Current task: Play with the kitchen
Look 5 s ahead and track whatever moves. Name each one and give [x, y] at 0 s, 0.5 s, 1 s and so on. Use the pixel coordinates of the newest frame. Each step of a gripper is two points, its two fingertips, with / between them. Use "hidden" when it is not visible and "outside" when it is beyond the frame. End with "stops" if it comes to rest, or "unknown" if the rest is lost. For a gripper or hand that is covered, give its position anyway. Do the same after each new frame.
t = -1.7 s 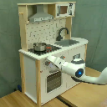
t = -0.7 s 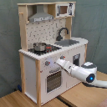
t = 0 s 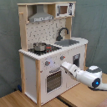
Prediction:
gripper: [63, 68]/[63, 68] [65, 69]/[65, 69] [67, 69]/[67, 69] [67, 69]/[67, 69] [68, 69]/[68, 69] [68, 70]/[68, 70] [68, 70]/[68, 70] [67, 68]/[67, 68] [65, 66]/[65, 66] [62, 67]/[62, 67] [60, 69]/[60, 69]

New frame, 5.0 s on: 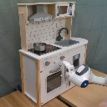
white oven door with window: [54, 82] [55, 83] [57, 84] [58, 85] [58, 86] stops
gripper: [60, 69]/[60, 69] [61, 70]/[61, 70] [63, 71]/[63, 71] [64, 73]/[64, 73] [65, 73]/[65, 74] [67, 70]/[65, 77] [69, 69]/[66, 77] [69, 67]/[67, 75] [69, 64]/[68, 72] [68, 61]/[68, 69] [68, 57]/[69, 65]

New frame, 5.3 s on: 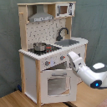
gripper: [68, 55]/[70, 62] [68, 51]/[71, 59] [69, 48]/[73, 55] [71, 45]/[76, 53] [73, 44]/[79, 51] [75, 43]/[82, 50] [78, 43]/[85, 49] [79, 45]/[87, 50] [79, 47]/[88, 51] [79, 50]/[88, 53] [78, 52]/[87, 54]

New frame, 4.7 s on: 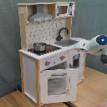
gripper: [79, 51]/[88, 53] [77, 53]/[86, 55] [73, 55]/[83, 56] [71, 57]/[80, 58] [69, 62]/[78, 62] [67, 64]/[76, 65] [66, 66]/[75, 66] [65, 66]/[73, 67] [68, 67]/[68, 67] [68, 68]/[68, 68] [68, 71]/[68, 71]

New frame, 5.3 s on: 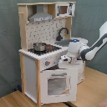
white oven door with window: [59, 86] [59, 87] [60, 89] [60, 91] stops
gripper: [69, 73]/[69, 73] [69, 75]/[69, 75] [70, 77]/[70, 77] [72, 79]/[72, 79] [72, 79]/[72, 79] [72, 76]/[72, 76] [71, 75]/[72, 75] [67, 73]/[76, 76] [67, 70]/[77, 73] [68, 67]/[78, 70] [70, 64]/[79, 67]

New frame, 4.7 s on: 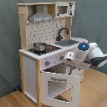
gripper: [69, 66]/[78, 69] [71, 62]/[80, 66] [73, 59]/[82, 62] [76, 55]/[86, 59] [79, 52]/[89, 55] [80, 49]/[89, 52] [79, 47]/[89, 50] [76, 44]/[85, 47] [71, 41]/[80, 44] [67, 37]/[75, 41] [66, 33]/[74, 39]

